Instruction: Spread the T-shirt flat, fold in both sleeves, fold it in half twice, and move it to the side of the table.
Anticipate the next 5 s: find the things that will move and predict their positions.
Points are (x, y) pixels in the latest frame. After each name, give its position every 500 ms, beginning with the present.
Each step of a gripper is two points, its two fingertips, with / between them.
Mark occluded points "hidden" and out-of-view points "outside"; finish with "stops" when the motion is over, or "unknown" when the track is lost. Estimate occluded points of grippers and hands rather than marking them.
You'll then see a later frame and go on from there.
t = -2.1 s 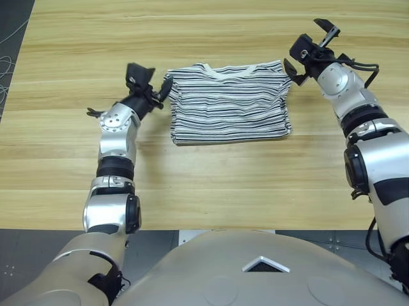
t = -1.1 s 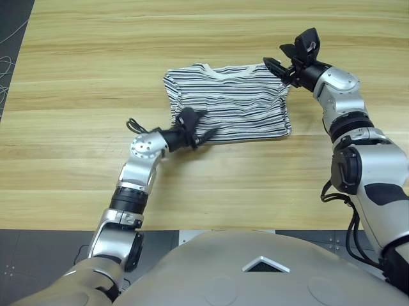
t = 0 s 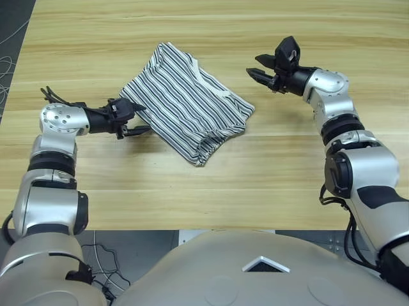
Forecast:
left gripper: (146, 108)/(153, 128) (168, 100)/(174, 121) (166, 107)/(172, 127) (164, 113)/(170, 132) (163, 117)/(170, 135) (164, 116)/(171, 135) (165, 115)/(171, 134) (166, 115)/(172, 134) (166, 115)/(173, 134) (172, 111)/(178, 130) (187, 109)/(193, 129)
right gripper: (255, 58)/(246, 69) (244, 99)/(243, 115) (242, 107)/(242, 122) (240, 114)/(240, 129) (239, 120)/(240, 132) (242, 126)/(242, 130) (247, 100)/(247, 105) (247, 104)/(247, 112) (246, 95)/(244, 111) (244, 99)/(242, 118) (237, 94)/(234, 113)

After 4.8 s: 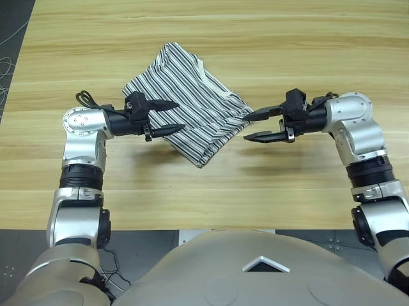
black and white striped T-shirt: (188, 105) (188, 105) (188, 105) (190, 119) (198, 118) (197, 119) (196, 120) (177, 117) (157, 118) stops
left gripper: (180, 105)/(186, 126) (198, 114)/(203, 135) (206, 133)/(210, 153) (214, 150)/(215, 170) (215, 156)/(216, 175) (214, 162)/(214, 182) (213, 168)/(213, 189) (175, 164)/(175, 183) (148, 156)/(150, 177) (160, 143)/(163, 164) (152, 121)/(160, 139)
right gripper: (242, 119)/(243, 137) (229, 56)/(221, 76) (226, 49)/(216, 66) (205, 91)/(200, 105) (213, 85)/(210, 98) (219, 76)/(213, 87) (225, 67)/(216, 77) (243, 51)/(232, 60) (253, 51)/(242, 61) (240, 69)/(232, 82) (217, 119)/(215, 132)

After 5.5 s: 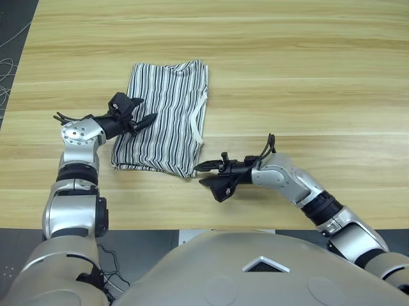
black and white striped T-shirt: (162, 119) (164, 119) (167, 119) (167, 119) (170, 122) (175, 129) (179, 134) (181, 131) (182, 129) (188, 125) (199, 121)
left gripper: (144, 100)/(157, 113) (149, 101)/(161, 115) (153, 103)/(165, 117) (155, 103)/(166, 117) (152, 96)/(164, 110) (145, 78)/(159, 92) (139, 66)/(155, 80) (143, 78)/(158, 93) (146, 89)/(160, 105) (152, 98)/(165, 115) (163, 103)/(173, 122)
right gripper: (194, 168)/(199, 181) (185, 159)/(194, 177) (177, 150)/(190, 173) (176, 155)/(185, 169) (183, 167)/(186, 169) (192, 174)/(195, 177) (199, 176)/(202, 178) (197, 152)/(199, 155) (194, 129)/(196, 132) (197, 111)/(198, 114) (207, 100)/(208, 104)

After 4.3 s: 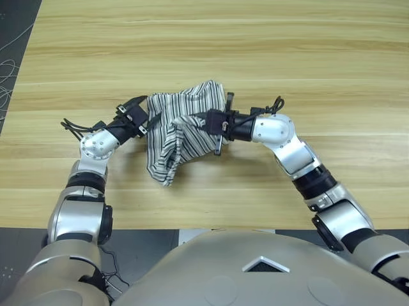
black and white striped T-shirt: (183, 127) (194, 123) (203, 120) (204, 121) (205, 121) (205, 121) (205, 121) (205, 121) (204, 120) (204, 123) (210, 120)
left gripper: (148, 96)/(162, 112) (159, 101)/(169, 119) (167, 105)/(176, 124) (167, 106)/(179, 123) (166, 107)/(178, 125) (166, 108)/(178, 126) (166, 108)/(178, 126) (166, 108)/(178, 126) (166, 108)/(178, 126) (144, 83)/(162, 98) (186, 92)/(199, 113)
right gripper: (192, 115)/(194, 118) (203, 104)/(204, 108) (212, 95)/(211, 100) (214, 90)/(209, 102) (219, 85)/(211, 104) (223, 75)/(212, 99) (220, 55)/(207, 79) (214, 70)/(204, 95) (219, 94)/(212, 116) (220, 99)/(213, 120) (228, 98)/(220, 118)

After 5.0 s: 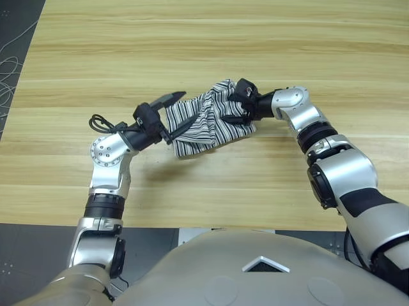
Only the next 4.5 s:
black and white striped T-shirt: (210, 120) (210, 120) (211, 119) (210, 118) (216, 113) (218, 109) (256, 95) (353, 98) (408, 131) (408, 131)
left gripper: (186, 92)/(199, 113) (191, 112)/(200, 133) (178, 103)/(189, 124) (145, 89)/(160, 106) (125, 64)/(146, 80) (123, 50)/(147, 67) (121, 53)/(146, 68) (120, 59)/(145, 72) (121, 70)/(146, 79) (122, 76)/(148, 84)
right gripper: (228, 98)/(220, 118) (228, 98)/(220, 118) (228, 98)/(220, 118) (228, 98)/(221, 117) (243, 89)/(235, 105) (229, 91)/(221, 109) (246, 86)/(236, 103) (349, 83)/(338, 95) (408, 76)/(402, 83) (408, 24)/(402, 25)

